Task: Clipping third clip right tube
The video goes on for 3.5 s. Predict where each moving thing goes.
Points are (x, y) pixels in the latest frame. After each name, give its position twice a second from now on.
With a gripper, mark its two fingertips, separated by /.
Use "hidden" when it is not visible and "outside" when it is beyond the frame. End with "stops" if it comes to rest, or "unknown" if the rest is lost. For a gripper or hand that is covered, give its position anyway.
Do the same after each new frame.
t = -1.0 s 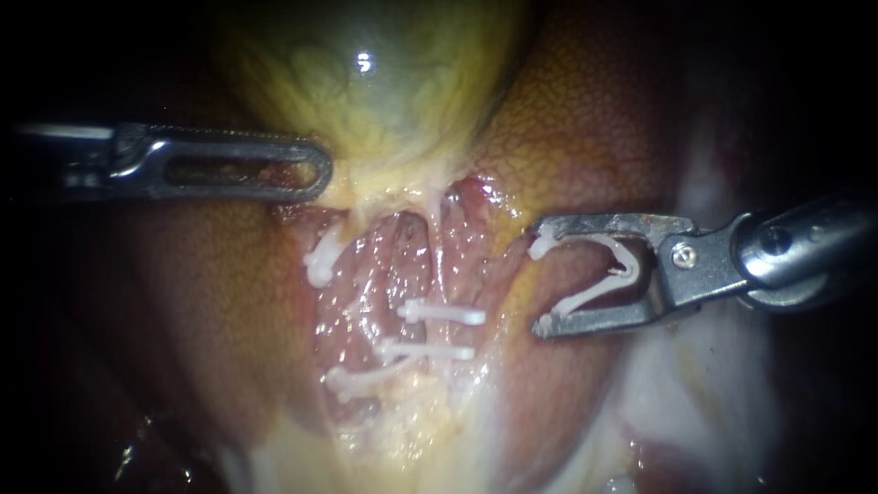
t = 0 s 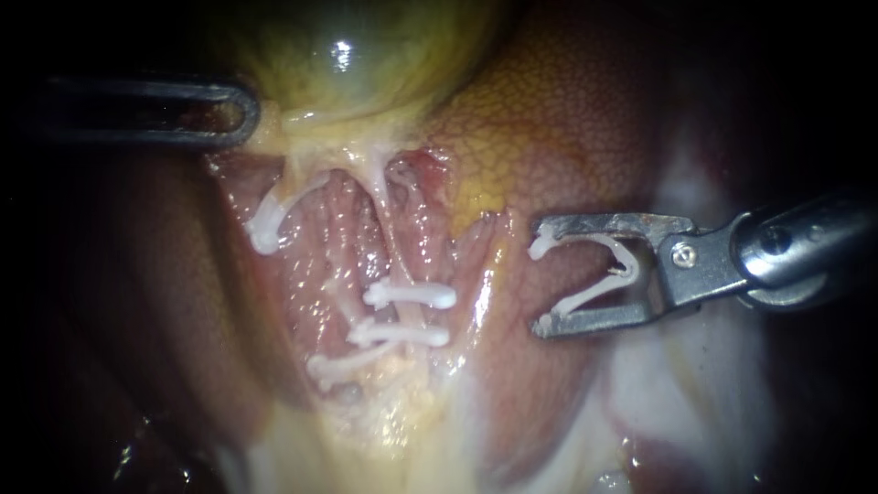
white surgical clip: (587, 276) (565, 246) (518, 226) (481, 222) (446, 222) (412, 223) (392, 222) (383, 220)
left gripper: (258, 115)/(252, 108) (263, 119)/(257, 112) (271, 126)/(266, 119) (279, 133)/(274, 127) (283, 136)/(277, 129) stops
right gripper: (532, 228)/(532, 329) (509, 202)/(504, 297) (465, 188)/(452, 275) (433, 186)/(420, 266) (396, 189)/(391, 261) (353, 192)/(356, 266) (330, 202)/(333, 256) (320, 215)/(320, 237)

